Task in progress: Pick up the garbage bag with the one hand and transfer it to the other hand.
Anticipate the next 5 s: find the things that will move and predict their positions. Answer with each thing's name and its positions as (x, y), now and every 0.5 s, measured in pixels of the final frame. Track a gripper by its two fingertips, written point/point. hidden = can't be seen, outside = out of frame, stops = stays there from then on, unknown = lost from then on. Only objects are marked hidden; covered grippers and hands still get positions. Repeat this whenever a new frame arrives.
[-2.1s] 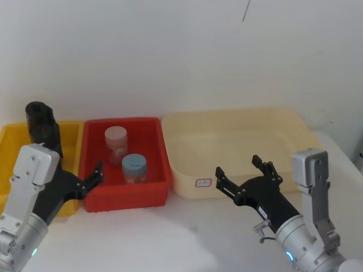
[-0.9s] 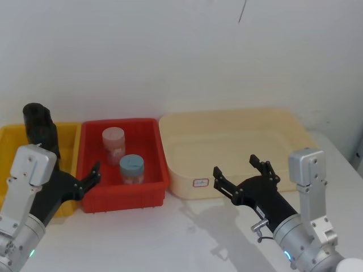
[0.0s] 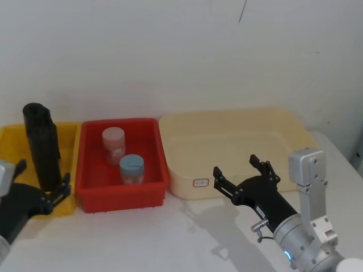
black garbage bag roll: (47, 159) (47, 159) (47, 159) (47, 159) (48, 159) (52, 153) (63, 130) (87, 102) (114, 103) (130, 109) (140, 112)
robot's left gripper: (29, 159)/(71, 173) (9, 141)/(52, 154) (16, 137)/(56, 147) (29, 131)/(67, 141) (42, 131)/(64, 137) (45, 129)/(65, 135) (56, 97)/(77, 105) (82, 65)/(103, 76) (107, 68)/(126, 78) (125, 75)/(143, 84) (137, 75)/(155, 83)
robot's right gripper: (216, 167)/(251, 155) (216, 167)/(251, 155) (216, 167)/(251, 155) (216, 167)/(251, 155) (216, 167)/(251, 155) (213, 163)/(249, 149) (200, 142)/(233, 124) (174, 145)/(203, 119) (157, 158)/(184, 128) (151, 159)/(177, 129) (150, 158)/(176, 129)

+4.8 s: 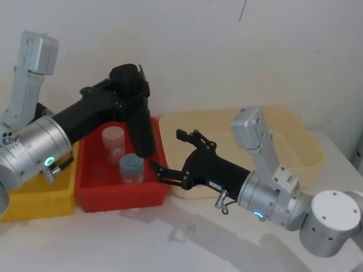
black garbage bag roll: (136, 111) (146, 112) (148, 115) (150, 117) (150, 117) (158, 105) (176, 97) (199, 109) (200, 143) (199, 151) (200, 151)
robot's left gripper: (132, 76)/(150, 84) (142, 76)/(160, 83) (147, 81)/(163, 87) (147, 82)/(164, 89) (147, 82)/(164, 89) (141, 81)/(170, 91) (120, 78)/(151, 87) (80, 70)/(115, 77) (58, 65)/(95, 72) (51, 64)/(89, 70) (49, 63)/(87, 70)
robot's right gripper: (149, 161)/(176, 131) (150, 151)/(177, 124) (143, 143)/(171, 117) (140, 137)/(160, 119) (142, 134)/(156, 122) (148, 125)/(162, 113) (166, 109)/(180, 100) (190, 116)/(204, 106) (196, 124)/(221, 107) (194, 127)/(222, 108) (167, 133)/(191, 110)

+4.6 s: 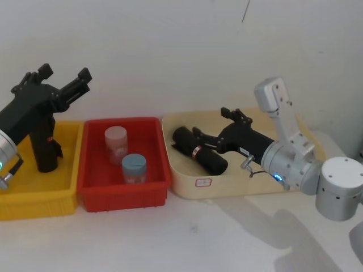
toothpick jar with blue lid: (133, 169) (133, 169) (133, 169) (133, 169) (133, 169) (133, 169) (133, 169) (133, 169) (133, 169) (134, 168) (134, 157)
robot's left gripper: (50, 64)/(89, 70) (49, 63)/(87, 70) (46, 73)/(84, 78) (43, 85)/(79, 88) (41, 88)/(77, 91) stops
robot's right gripper: (191, 128)/(218, 108) (157, 136)/(181, 112) (127, 146)/(150, 120) (117, 148)/(140, 122) (119, 159)/(141, 133) (123, 161)/(144, 136) (121, 165)/(142, 140) (122, 172)/(142, 148) (120, 173)/(140, 150) (122, 171)/(136, 155) (122, 168)/(136, 153)

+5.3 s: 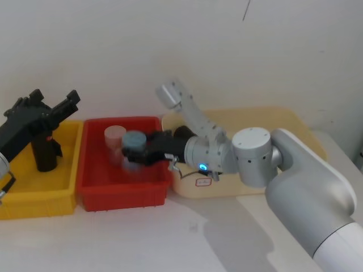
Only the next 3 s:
toothpick jar with blue lid: (133, 151) (146, 108) (199, 109) (196, 144) (194, 172) stops
robot's left gripper: (41, 89)/(77, 92) (41, 89)/(77, 92) (41, 89)/(77, 92) (41, 89)/(77, 92) (58, 92)/(91, 98) (79, 102)/(109, 109) (85, 105)/(114, 113)
robot's right gripper: (120, 150)/(135, 136) (134, 101)/(151, 91) (186, 101)/(204, 93) (209, 114)/(237, 102) (197, 123)/(225, 109) (171, 139)/(199, 121) (162, 145)/(190, 126)

